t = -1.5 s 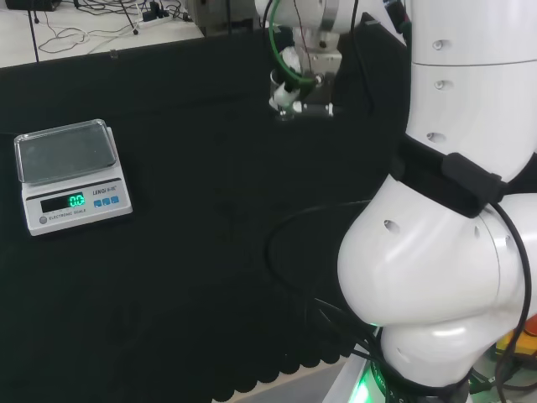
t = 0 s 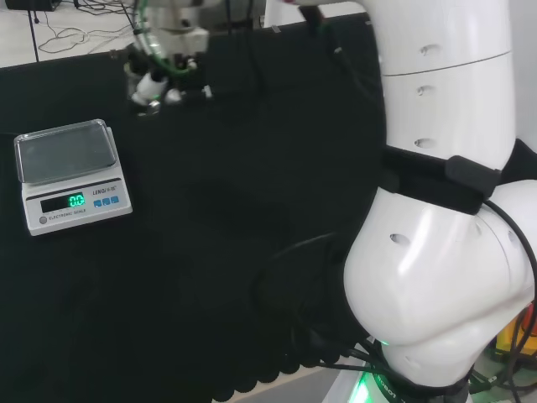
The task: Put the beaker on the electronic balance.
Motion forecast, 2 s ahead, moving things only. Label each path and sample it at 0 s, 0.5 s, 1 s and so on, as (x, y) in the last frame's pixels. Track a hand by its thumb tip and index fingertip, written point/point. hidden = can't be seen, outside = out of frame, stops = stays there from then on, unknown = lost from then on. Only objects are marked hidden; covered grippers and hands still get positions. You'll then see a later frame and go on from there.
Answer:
clear glass beaker: (145, 89) (110, 107) (85, 123) (76, 136) (71, 144)
five-fingered robot hand: (137, 107)/(131, 66) (101, 126)/(95, 84) (77, 142)/(69, 99) (69, 153)/(59, 112) (64, 160)/(54, 120)

